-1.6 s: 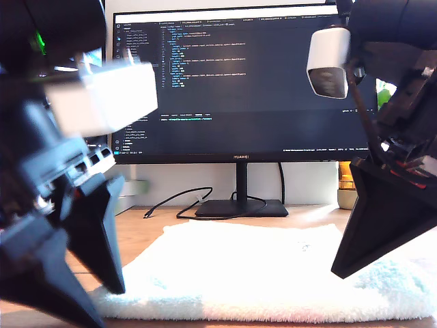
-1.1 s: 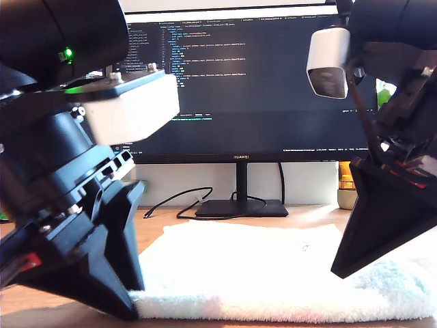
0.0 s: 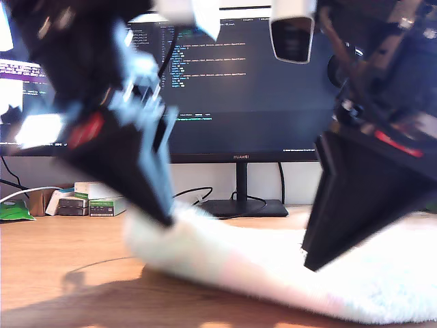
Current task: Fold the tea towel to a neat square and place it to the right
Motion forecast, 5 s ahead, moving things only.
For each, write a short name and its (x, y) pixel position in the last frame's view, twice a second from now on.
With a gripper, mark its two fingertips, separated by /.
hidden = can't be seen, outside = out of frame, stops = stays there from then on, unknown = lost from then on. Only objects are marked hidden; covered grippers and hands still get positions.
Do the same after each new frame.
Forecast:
pastel striped tea towel: (281, 260) (272, 245) (263, 231) (255, 220) (253, 221) (251, 209) (230, 173) (215, 147) (202, 145) (204, 150) (207, 151)
left gripper: (168, 225)/(171, 216) (172, 191)/(175, 183) (175, 158)/(180, 150) (179, 134)/(184, 128) (179, 133)/(184, 126) (162, 137)/(167, 131) (145, 115)/(150, 110) (146, 67)/(151, 63) (145, 70)/(149, 65) (139, 87)/(143, 82) (149, 79)/(153, 74)
right gripper: (311, 270)/(305, 250) (337, 275)/(328, 243) (362, 281)/(351, 236) (358, 283)/(351, 233) (361, 309)/(357, 263) (357, 229)/(352, 218) (322, 126)/(318, 121) (286, 88)/(284, 83) (264, 87)/(262, 82) (268, 94)/(265, 89) (272, 106)/(270, 100)

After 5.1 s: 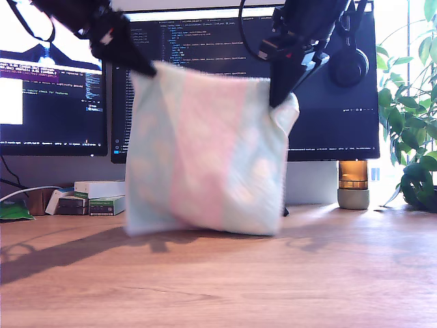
pastel striped tea towel: (208, 150) (208, 167) (208, 185) (207, 209) (206, 266) (205, 281) (208, 283) (212, 284) (216, 284) stops
left gripper: (152, 76)/(156, 71) (145, 101)/(150, 96) (138, 127)/(143, 121) (124, 167)/(130, 161) (80, 264)/(88, 256) (73, 297)/(80, 288) (61, 323)/(69, 315) (67, 288)/(78, 279) (77, 229)/(91, 218) (89, 200)/(106, 185) (113, 226)/(131, 212)
right gripper: (273, 107)/(271, 102) (285, 130)/(283, 124) (298, 153)/(295, 146) (313, 188)/(311, 179) (344, 272)/(341, 260) (353, 294)/(348, 282) (359, 309)/(353, 295) (341, 258)/(350, 256) (319, 202)/(342, 212) (302, 195)/(324, 205) (288, 191)/(309, 200)

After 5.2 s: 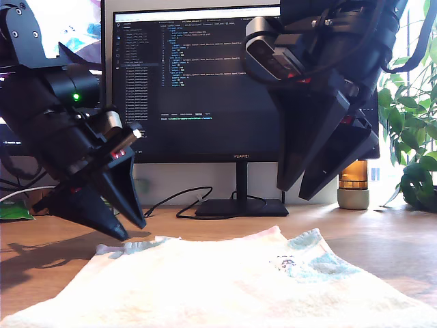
pastel striped tea towel: (216, 284) (216, 284) (216, 284) (212, 283) (202, 280) (192, 277) (181, 275) (170, 276) (161, 277) stops
left gripper: (124, 239)/(143, 227) (120, 245)/(139, 234) (127, 248)/(146, 237) (126, 240)/(144, 231) (121, 220)/(134, 213) (115, 200)/(124, 195) (107, 193)/(112, 189) (94, 204)/(99, 201) (84, 213)/(89, 210) stops
right gripper: (283, 190)/(305, 199) (282, 190)/(304, 199) (280, 188)/(302, 198) (277, 187)/(298, 196) (273, 185)/(295, 194) (270, 184)/(291, 192) (265, 184)/(287, 193) (258, 188)/(281, 197) (252, 193)/(276, 202) (251, 206)/(273, 215) (250, 218)/(270, 228)

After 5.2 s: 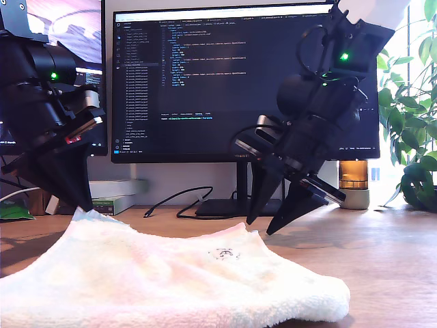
pastel striped tea towel: (160, 277) (160, 277) (160, 277) (160, 276) (160, 276) (160, 276) (156, 272) (150, 264) (145, 262) (141, 264) (141, 263)
left gripper: (87, 213)/(92, 209) (87, 213)/(92, 209) (87, 213)/(92, 209) (87, 213)/(92, 209) (87, 212)/(92, 209) (86, 212)/(90, 208) (76, 204)/(81, 200) (67, 191)/(73, 188) stops
right gripper: (249, 223)/(269, 234) (243, 232)/(263, 242) (245, 240)/(255, 242) (245, 233)/(253, 234) (245, 224)/(253, 226) (246, 225)/(252, 226) (240, 216)/(246, 217) (233, 202)/(239, 204) (228, 203)/(233, 205) (219, 204)/(224, 206) (224, 206)/(230, 208)

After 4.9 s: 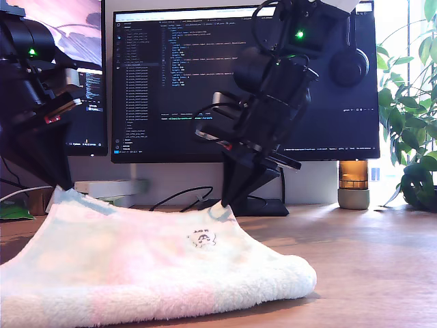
pastel striped tea towel: (141, 262) (145, 268) (149, 275) (149, 275) (149, 275) (149, 275) (149, 275) (149, 275) (149, 275) (151, 272) (153, 269)
left gripper: (66, 191)/(72, 187) (62, 183)/(68, 180) (58, 176)/(65, 172) (47, 128)/(53, 124) (37, 80)/(42, 75) (21, 87)/(26, 81) (22, 159)/(30, 153) (15, 296)/(31, 286) (27, 324)/(46, 290) (37, 308)/(51, 280) (46, 292)/(56, 271)
right gripper: (224, 206)/(229, 207) (225, 209)/(230, 210) (226, 212)/(231, 213) (233, 159)/(238, 160) (241, 106)/(245, 107) (255, 110)/(253, 108) (214, 166)/(208, 161) (249, 221)/(240, 212) (260, 290)/(249, 266) (258, 292)/(246, 266) (257, 294)/(244, 265)

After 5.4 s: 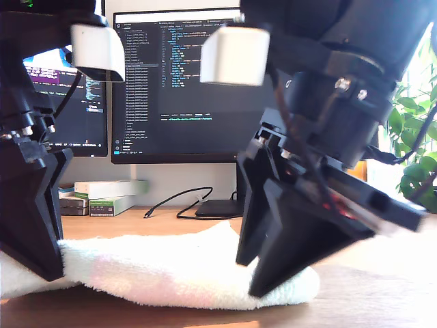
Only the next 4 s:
pastel striped tea towel: (154, 266) (149, 253) (145, 245) (146, 246) (153, 250) (155, 245) (145, 251) (135, 258) (128, 266)
left gripper: (53, 279)/(61, 263) (72, 240)/(78, 228) (74, 220)/(81, 208) (55, 223)/(63, 211) (7, 234)/(17, 223) (1, 228)/(2, 217) (7, 238)/(12, 229) (12, 248)/(23, 241) (20, 260)/(29, 254)
right gripper: (255, 296)/(242, 264) (268, 308)/(254, 271) (275, 303)/(268, 272) (283, 292)/(280, 272) (320, 265)/(315, 248) (316, 231)/(311, 218) (269, 224)/(267, 213) (223, 216)/(222, 209) (214, 234)/(214, 228)

